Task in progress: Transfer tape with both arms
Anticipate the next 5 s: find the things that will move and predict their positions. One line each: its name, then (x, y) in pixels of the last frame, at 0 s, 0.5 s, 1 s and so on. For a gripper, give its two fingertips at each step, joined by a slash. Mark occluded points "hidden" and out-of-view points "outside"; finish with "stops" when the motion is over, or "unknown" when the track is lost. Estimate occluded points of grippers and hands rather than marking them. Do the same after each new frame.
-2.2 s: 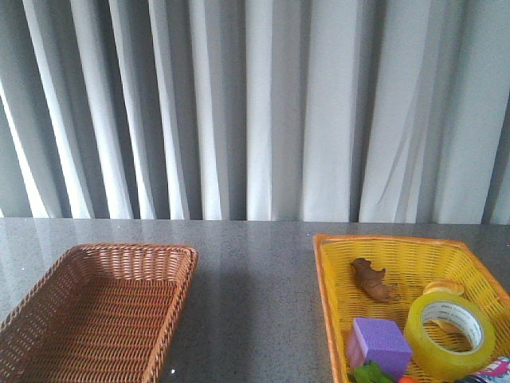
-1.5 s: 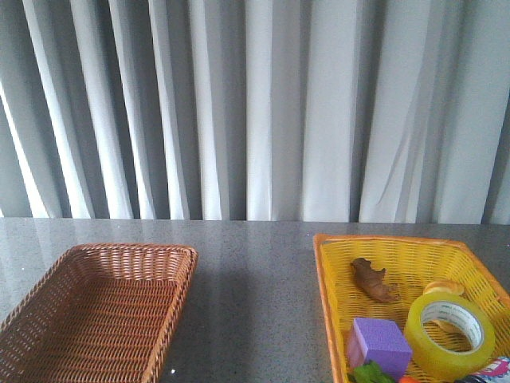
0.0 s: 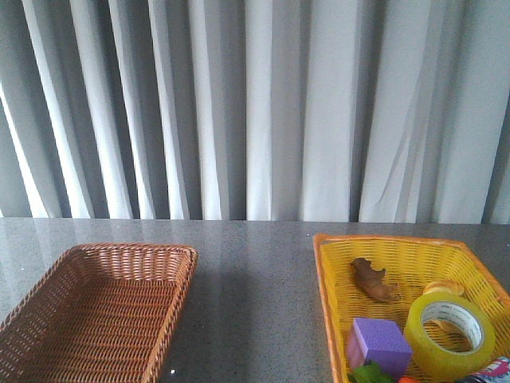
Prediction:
yellow tape roll: (449, 335) (449, 335) (449, 335) (449, 335) (449, 335) (449, 335) (449, 335) (449, 335) (445, 332) (391, 328) (317, 324)
robot's left gripper: outside outside outside outside outside outside outside/(1, 239) outside outside outside outside
robot's right gripper: outside outside outside (476, 223)/outside (501, 215)/outside (487, 254)/outside (466, 278)/outside (462, 322)/(503, 322) (473, 334)/(488, 334) (478, 295)/(493, 295) (342, 216)/(353, 212)

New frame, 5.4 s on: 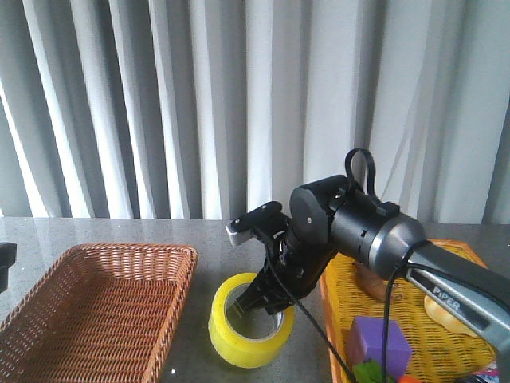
yellow tape roll: (251, 321) (242, 324) (240, 330) stops
robot's left gripper: outside outside outside outside outside/(1, 256) outside/(44, 252) (94, 151)/(135, 161) (192, 249)/(224, 260) (201, 290)/(232, 301) (203, 297)/(233, 308) (206, 320)/(237, 328)
robot's right gripper: (271, 304)/(281, 298) (259, 311)/(269, 305) (256, 315)/(274, 303) (307, 181)/(326, 175) (488, 109)/(489, 109) outside outside stops

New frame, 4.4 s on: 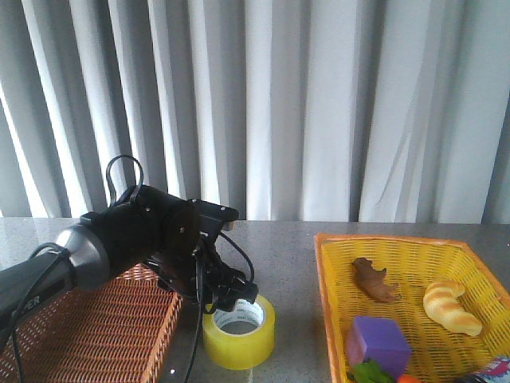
yellow tape roll: (239, 330) (239, 330) (240, 330) (242, 341) (174, 283) (103, 222) (86, 261) (99, 318) (102, 321) stops
robot's left gripper: (202, 294)/(232, 305) (206, 318)/(237, 326) (211, 324)/(235, 330) (217, 324)/(227, 327) (217, 225)/(229, 226) (75, 204)/(89, 205) (51, 248)/(64, 248) (70, 305)/(82, 306) (74, 302)/(93, 302) (64, 302)/(97, 303) (45, 171)/(47, 171)

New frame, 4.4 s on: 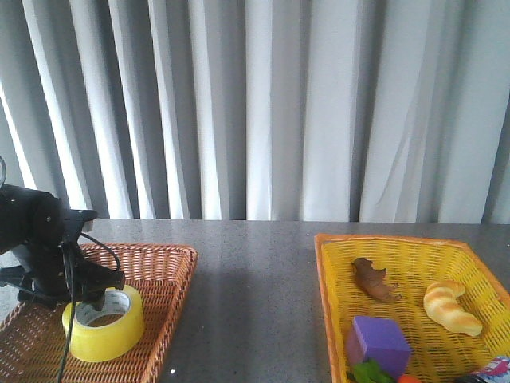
robot's left gripper: (65, 303)/(99, 304) (55, 204)/(64, 204) outside outside outside outside outside outside stops

